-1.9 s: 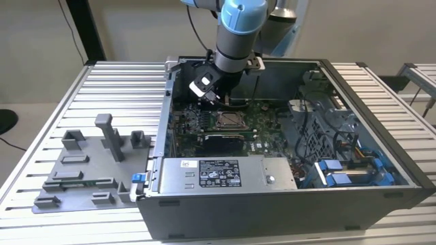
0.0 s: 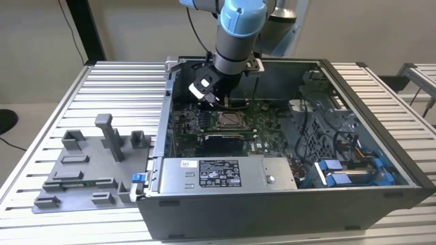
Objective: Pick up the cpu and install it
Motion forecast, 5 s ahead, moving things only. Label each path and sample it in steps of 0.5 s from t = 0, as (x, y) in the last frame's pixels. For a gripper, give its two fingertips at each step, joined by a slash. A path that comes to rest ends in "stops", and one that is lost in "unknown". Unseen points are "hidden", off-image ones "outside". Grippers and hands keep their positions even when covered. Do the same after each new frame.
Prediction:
gripper: (215, 107)/(215, 107) (216, 107)/(216, 107) (218, 107)/(218, 107) (219, 108)/(219, 108) (220, 108)/(220, 108) (222, 108)/(222, 108) (223, 108)/(223, 108) (224, 109)/(224, 109) stops

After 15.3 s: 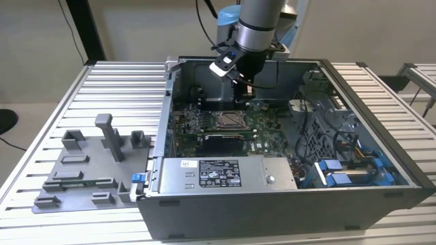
gripper: (236, 107)/(236, 107) (236, 107)/(236, 107) (236, 107)/(236, 107) (236, 107)/(236, 107) (236, 106)/(236, 106) (237, 103)/(237, 103) (237, 104)/(237, 104) (235, 105)/(235, 105) (232, 107)/(232, 107) (231, 111)/(231, 111) (226, 113)/(226, 113)

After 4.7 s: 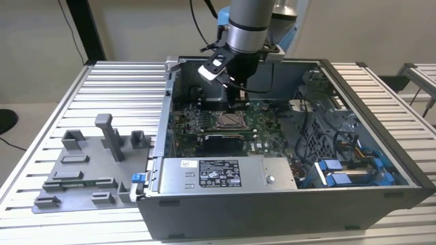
gripper: (229, 112)/(229, 112) (226, 114)/(226, 114) (227, 114)/(227, 114) (227, 114)/(227, 114) (226, 115)/(226, 115) (224, 116)/(224, 116) (222, 118)/(222, 118) (219, 120)/(219, 120) stops

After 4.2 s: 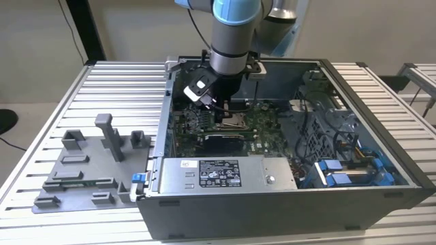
gripper: (218, 122)/(218, 122) (217, 122)/(217, 122) (216, 123)/(216, 123) (215, 124)/(215, 124) (215, 125)/(215, 125) (215, 126)/(215, 126) (215, 126)/(215, 126) (215, 123)/(215, 123) (215, 117)/(215, 117) (216, 111)/(216, 111) (220, 106)/(220, 106)

